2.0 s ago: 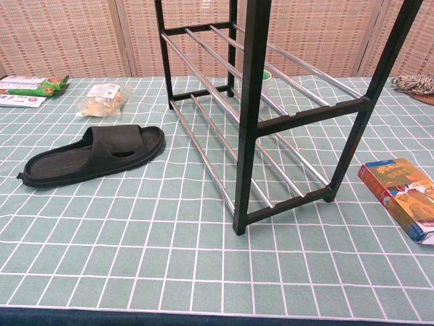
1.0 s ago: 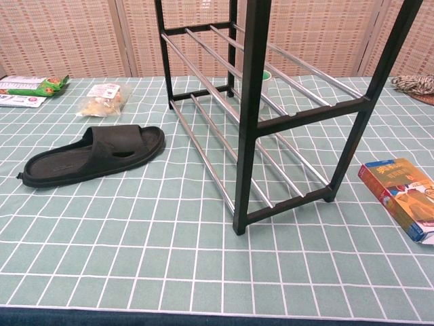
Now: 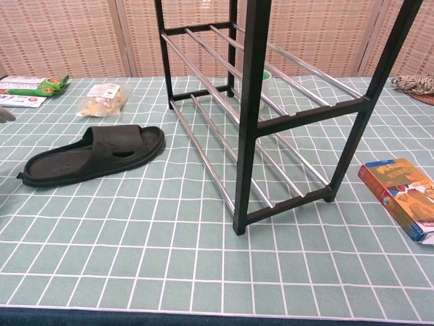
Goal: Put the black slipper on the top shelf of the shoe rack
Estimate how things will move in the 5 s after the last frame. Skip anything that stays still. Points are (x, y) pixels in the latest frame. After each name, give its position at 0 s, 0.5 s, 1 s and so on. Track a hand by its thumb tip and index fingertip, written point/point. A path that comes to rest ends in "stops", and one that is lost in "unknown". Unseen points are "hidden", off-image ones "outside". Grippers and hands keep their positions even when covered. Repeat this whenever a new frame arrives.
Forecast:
black slipper: (95, 156) (95, 156) (95, 156) (95, 156) (95, 156) (95, 156) (95, 156) (96, 154) (95, 153) (88, 142) (78, 120)
robot hand: (0, 158)/(14, 119) (12, 166)/(35, 128) (29, 172)/(47, 136) (42, 173)/(55, 136) (52, 177)/(63, 138) (61, 180)/(71, 141) (65, 182)/(74, 142) (66, 183)/(74, 144) (66, 181)/(72, 143) (59, 172)/(65, 133) (43, 150)/(54, 110)

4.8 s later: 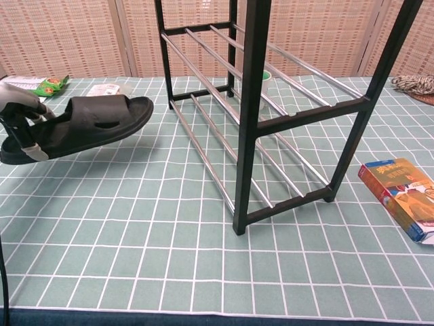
black slipper: (79, 128) (76, 108) (60, 76) (56, 61) (67, 53) (95, 51) (117, 47) (137, 45) (162, 45) (184, 45) (199, 44)
robot hand: (46, 159)/(55, 120) (39, 137)/(53, 96) (15, 104)/(33, 64) (6, 89)/(25, 47) (17, 81)/(38, 39) (48, 77)/(70, 37) (71, 72)/(92, 33) (90, 69)/(111, 31) (116, 70)/(135, 32) (139, 70)/(155, 34) (156, 71)/(170, 35)

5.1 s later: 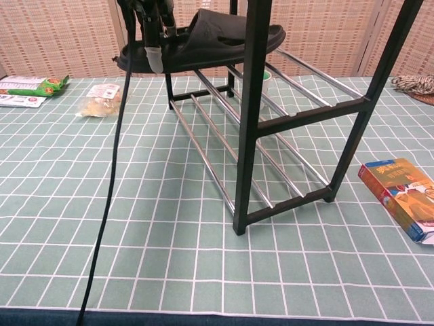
robot hand: (159, 72)/(173, 36) (164, 72)/(177, 36) (163, 66)/(176, 31) (156, 64)/(169, 29) (164, 67)/(179, 31) (167, 67)/(183, 30) (160, 58)/(176, 21) (125, 46)/(143, 9) (69, 40)/(92, 3) (25, 34)/(45, 0) (19, 77)/(0, 41)

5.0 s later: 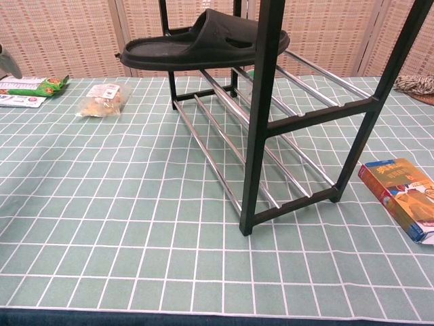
black slipper: (205, 44) (205, 44) (205, 44) (205, 44) (205, 44) (209, 44) (222, 43) (231, 41) (234, 42) stops
robot hand: (19, 77)/(0, 41) (18, 88)/(31, 59) (29, 95)/(60, 70) (57, 96)/(83, 72) (75, 98)/(101, 74) (92, 100)/(117, 75) (108, 99)/(133, 75) (119, 100)/(143, 74) (101, 93)/(126, 65) (49, 84)/(81, 45) (5, 69)/(21, 22)

